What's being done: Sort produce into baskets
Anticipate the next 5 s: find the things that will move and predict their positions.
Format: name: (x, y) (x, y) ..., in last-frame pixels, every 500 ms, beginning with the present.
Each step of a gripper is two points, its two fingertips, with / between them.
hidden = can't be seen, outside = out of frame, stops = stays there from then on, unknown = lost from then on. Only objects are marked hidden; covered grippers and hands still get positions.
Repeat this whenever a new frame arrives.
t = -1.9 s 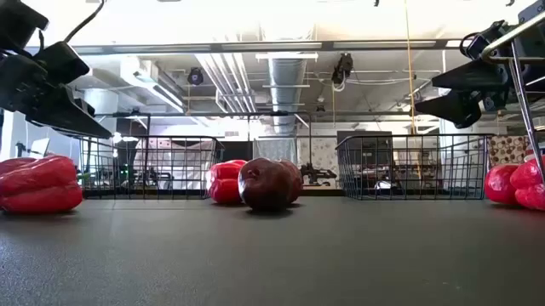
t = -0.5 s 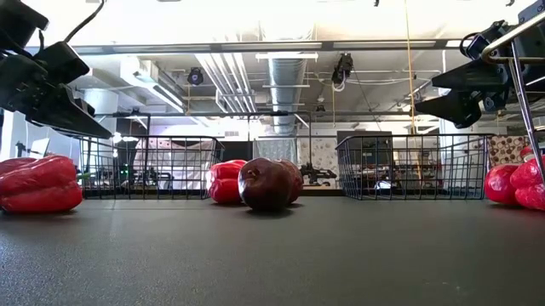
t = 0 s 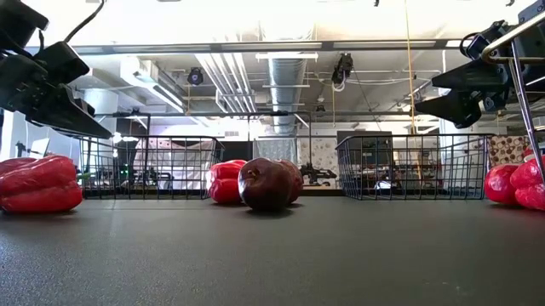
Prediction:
left gripper: (112, 135)/(108, 138) (112, 135)/(108, 138) (112, 135)/(108, 138) (112, 135)/(108, 138) (115, 131)/(112, 134) (132, 99)/(129, 105) (147, 83)/(144, 90) (163, 76)/(158, 83) (181, 67)/(172, 76) (177, 69)/(164, 81) (139, 94)/(129, 104)

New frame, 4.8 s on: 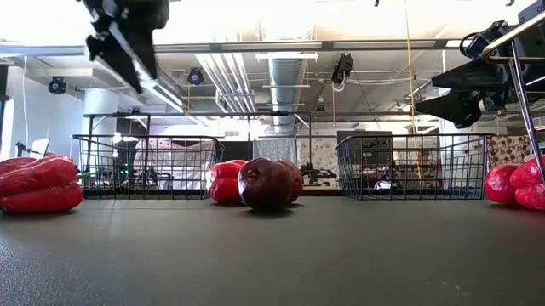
red bell pepper: (39, 184) (39, 184) (39, 184) (39, 185) (40, 185) (68, 168) (154, 106) (178, 130) (180, 162) (185, 176) (188, 183)
left gripper: (155, 78)/(141, 93) (115, 117)/(112, 122) (74, 156)/(83, 151) (51, 179)/(65, 169) (49, 197)/(65, 185) (71, 194)/(81, 180) (162, 119)/(148, 116) (191, 139)/(166, 131) (192, 171)/(164, 161) (199, 184)/(170, 177) (199, 173)/(172, 169)

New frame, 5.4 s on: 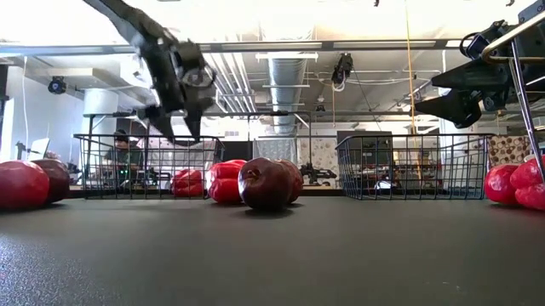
left gripper: (197, 140)/(172, 141) (168, 68)/(155, 67) (58, 46)/(61, 39) (41, 105)/(60, 99) (20, 99)/(44, 92) (0, 92)/(27, 86) outside outside outside outside outside

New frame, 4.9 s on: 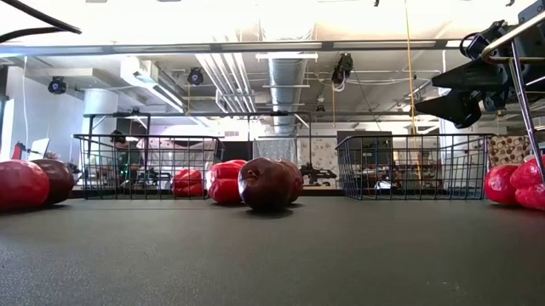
red bell pepper: hidden hidden hidden hidden hidden (7, 88) (142, 82) (146, 127) (148, 148) (151, 163) (153, 178)
left gripper: outside outside outside outside outside outside (141, 87)/(129, 87) (151, 128)/(134, 121) (161, 134)/(142, 128) (170, 132)/(150, 129) (180, 130)/(158, 129)

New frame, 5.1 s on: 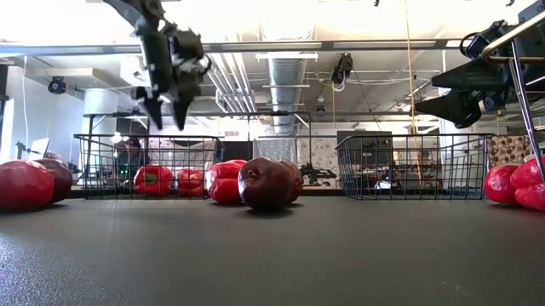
red bell pepper: (230, 182) (230, 182) (230, 182) (231, 182) (231, 182) (236, 182) (243, 182) (246, 182) (244, 181) (237, 169) (232, 142)
red apple: (283, 182) (283, 182) (283, 182) (283, 182) (283, 182) (290, 182) (299, 182) stops
left gripper: (181, 130)/(160, 129) (195, 124)/(182, 121) (207, 125)/(201, 119) (214, 148)/(212, 142) (222, 171)/(222, 165) (234, 178)/(238, 172) (246, 176)/(254, 171) (244, 183)/(254, 176) (241, 181)/(252, 175) (236, 170)/(243, 165) (233, 150)/(234, 145)

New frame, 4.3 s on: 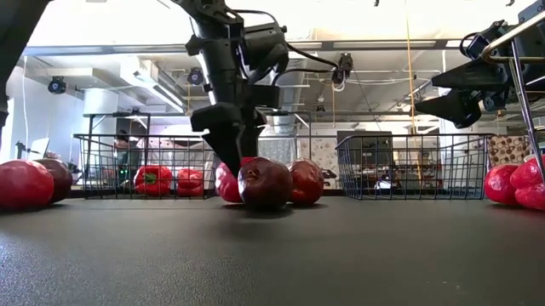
red bell pepper: (239, 180) (234, 153) (230, 126) (220, 109) (193, 131) (166, 154) (174, 144) (180, 139) (169, 161) (169, 162) (170, 167)
left gripper: (238, 178)/(247, 173) (235, 158)/(238, 153) (231, 139)/(228, 132) (225, 128)/(215, 120) (204, 149)/(185, 140) (182, 171)/(155, 159) (191, 157)/(161, 144) (197, 148)/(166, 135) (189, 170)/(152, 159) (190, 170)/(148, 159) (190, 175)/(152, 163)

